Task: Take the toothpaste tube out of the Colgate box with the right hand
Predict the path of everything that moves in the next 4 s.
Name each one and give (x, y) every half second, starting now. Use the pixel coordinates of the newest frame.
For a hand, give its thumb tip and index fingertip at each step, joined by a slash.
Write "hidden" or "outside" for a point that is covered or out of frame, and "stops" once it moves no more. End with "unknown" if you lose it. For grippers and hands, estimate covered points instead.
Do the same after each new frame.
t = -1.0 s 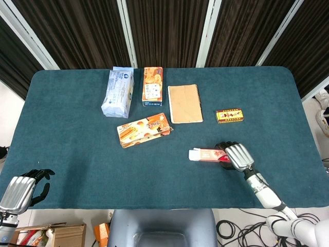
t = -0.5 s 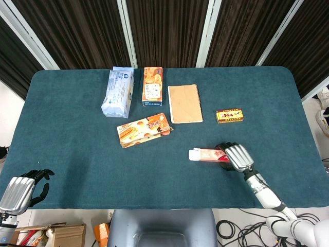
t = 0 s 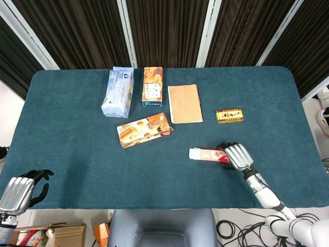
pink and red Colgate box: (215, 155) (214, 154) (216, 150) (214, 146) (211, 146) (214, 142) (206, 156) (204, 162) (204, 162)
pink toothpaste tube: hidden hidden hidden (191, 154) (186, 158) (169, 184) stops
right robot hand: (220, 163)/(216, 148) (220, 161)/(214, 146) (218, 157)/(210, 145) (212, 155)/(202, 146) (215, 153)/(204, 139) (222, 149)/(215, 132) (212, 163)/(207, 147) (215, 168)/(204, 143) (253, 169)/(257, 138)

